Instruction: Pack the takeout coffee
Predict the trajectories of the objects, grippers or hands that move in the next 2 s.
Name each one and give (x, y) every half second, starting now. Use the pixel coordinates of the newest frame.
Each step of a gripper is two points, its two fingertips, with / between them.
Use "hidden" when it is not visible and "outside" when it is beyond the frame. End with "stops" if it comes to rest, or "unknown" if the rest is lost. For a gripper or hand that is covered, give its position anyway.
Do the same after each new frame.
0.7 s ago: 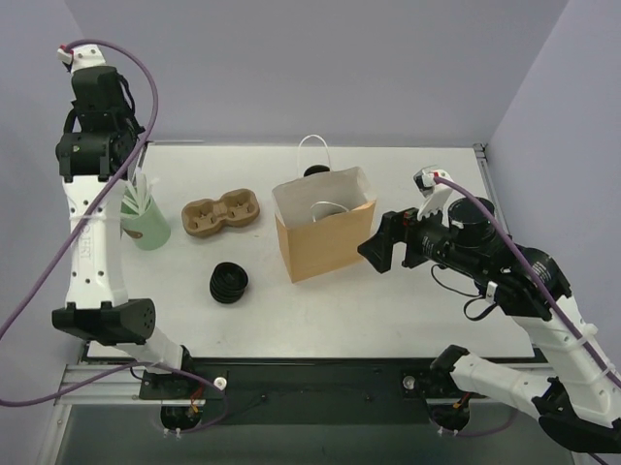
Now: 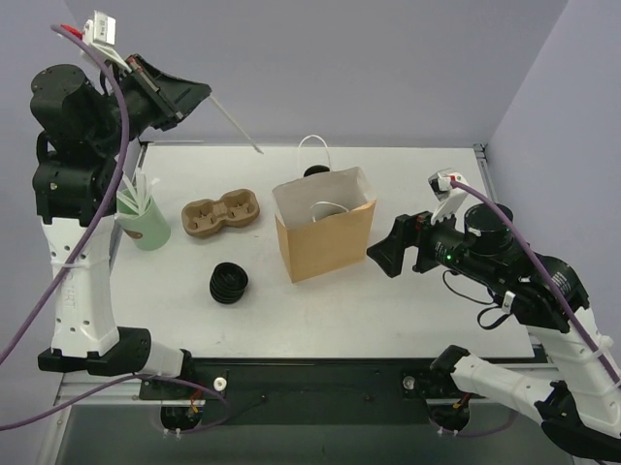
white wrapped straw: (235, 123) (281, 185) (296, 235) hidden hidden
robot's left gripper: (207, 86)/(207, 86) (262, 146)/(262, 146) (254, 163)/(269, 156) (266, 212)/(288, 217) (257, 221)/(278, 231)
robot's right gripper: (370, 249)/(406, 235) (377, 250)/(414, 237) (382, 243)/(422, 237) (379, 230)/(419, 234) (378, 227)/(419, 234)

